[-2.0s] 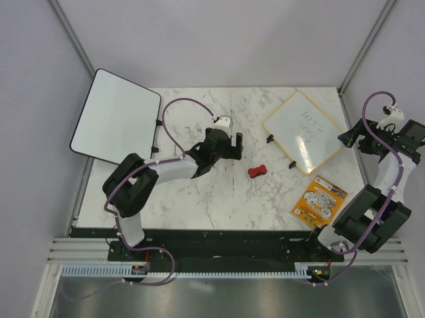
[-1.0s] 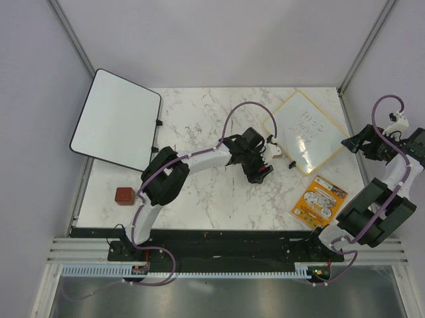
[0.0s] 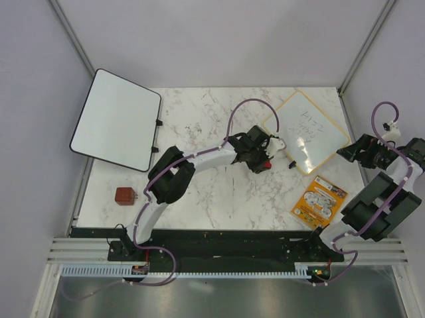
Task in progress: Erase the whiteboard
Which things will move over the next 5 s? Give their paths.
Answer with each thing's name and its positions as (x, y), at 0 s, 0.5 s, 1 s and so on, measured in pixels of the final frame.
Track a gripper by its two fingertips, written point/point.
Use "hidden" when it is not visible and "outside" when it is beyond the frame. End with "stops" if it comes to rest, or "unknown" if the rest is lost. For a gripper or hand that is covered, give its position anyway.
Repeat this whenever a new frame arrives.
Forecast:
red eraser: (264, 166) (271, 148) (275, 140) (284, 125) (280, 127) (278, 123) (275, 125) (271, 126) (283, 133) (299, 140) (283, 126)
yellow-framed whiteboard: (304, 133) (304, 133) (304, 133) (304, 133) (303, 133) (302, 133) (297, 133) (287, 134) (282, 134) stops
robot's left gripper: (260, 167)/(261, 167) (271, 148)/(272, 148) (273, 144)/(273, 144) (283, 127)/(283, 127) (278, 131)/(278, 131) (276, 126)/(276, 127) (272, 130)/(273, 130) (267, 130)/(268, 130) (282, 137)/(282, 137) (299, 145)/(299, 145) (268, 122)/(268, 122)
robot's right gripper: (339, 151)/(354, 155) (334, 153)/(346, 155) (332, 144)/(342, 146) (336, 136)/(340, 137) (335, 138)/(337, 138) (333, 141)/(336, 141) (330, 141)/(332, 141) (313, 141)/(316, 140) (312, 140)/(314, 139) (310, 138)/(313, 137) (309, 138)/(311, 136)

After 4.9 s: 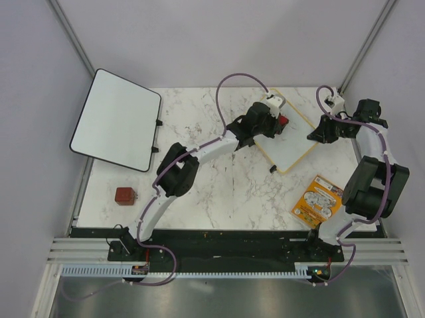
red eraser: (281, 123) (288, 134) (290, 139) (264, 126) (280, 138) (290, 146) (269, 121) (275, 123) (288, 123) (286, 118) (289, 118)
robot's left gripper: (278, 126)/(279, 127) (271, 125)/(271, 126) (287, 142)/(288, 142) (253, 125)/(254, 125) (277, 140)/(278, 140) (290, 151)/(290, 151) (266, 122)/(266, 122) (276, 129)/(276, 130) (300, 144)/(301, 145) (280, 118)/(280, 118) (285, 125)/(285, 125)
robot's right gripper: (309, 138)/(312, 136) (309, 141)/(311, 140) (310, 142)/(312, 141) (308, 141)/(311, 140) (309, 143)/(311, 142) (309, 143)/(312, 142) (308, 143)/(311, 142) (308, 145)/(311, 144) stops

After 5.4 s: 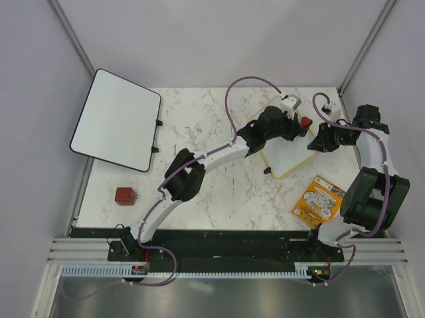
red eraser: (304, 126) (288, 112) (290, 114) (286, 119) (273, 117) (296, 133) (294, 123) (280, 114) (297, 131) (286, 134) (258, 130)
robot's left gripper: (301, 128)/(302, 128) (279, 107)/(280, 107) (291, 117)/(291, 117) (294, 125)/(295, 125) (267, 116)/(268, 116) (295, 136)/(295, 136) (298, 129)/(298, 129) (274, 114)/(274, 114) (301, 137)/(302, 137) (282, 135)/(282, 135) (257, 133)/(258, 133)

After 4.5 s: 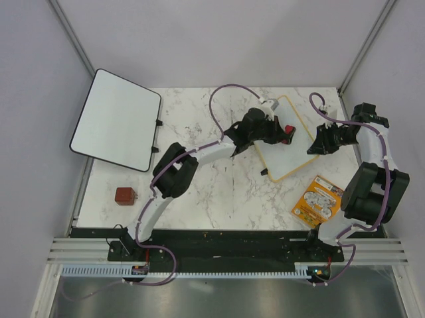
red eraser: (288, 134) (257, 130) (281, 141) (287, 142) (282, 142) (288, 151) (258, 139) (238, 136) (229, 139) (226, 147) (226, 153)
robot's left gripper: (286, 136)/(287, 136) (257, 133)/(257, 133) (292, 148)/(292, 148) (288, 145)/(289, 145) (278, 140)/(278, 140) (298, 163)/(298, 163) (247, 136)/(248, 136) (238, 140)/(238, 140) (222, 141)/(222, 141) (219, 145)/(226, 146) (202, 153)/(222, 155)
robot's right gripper: (309, 151)/(312, 150) (307, 151)/(310, 149) (309, 152)/(312, 151) (309, 151)/(312, 150) (308, 151)/(311, 149) (309, 151)/(312, 149) (306, 147)/(308, 146) (305, 146)/(307, 145) (305, 146)/(307, 145) (303, 146)/(312, 141) (310, 134)/(330, 130)

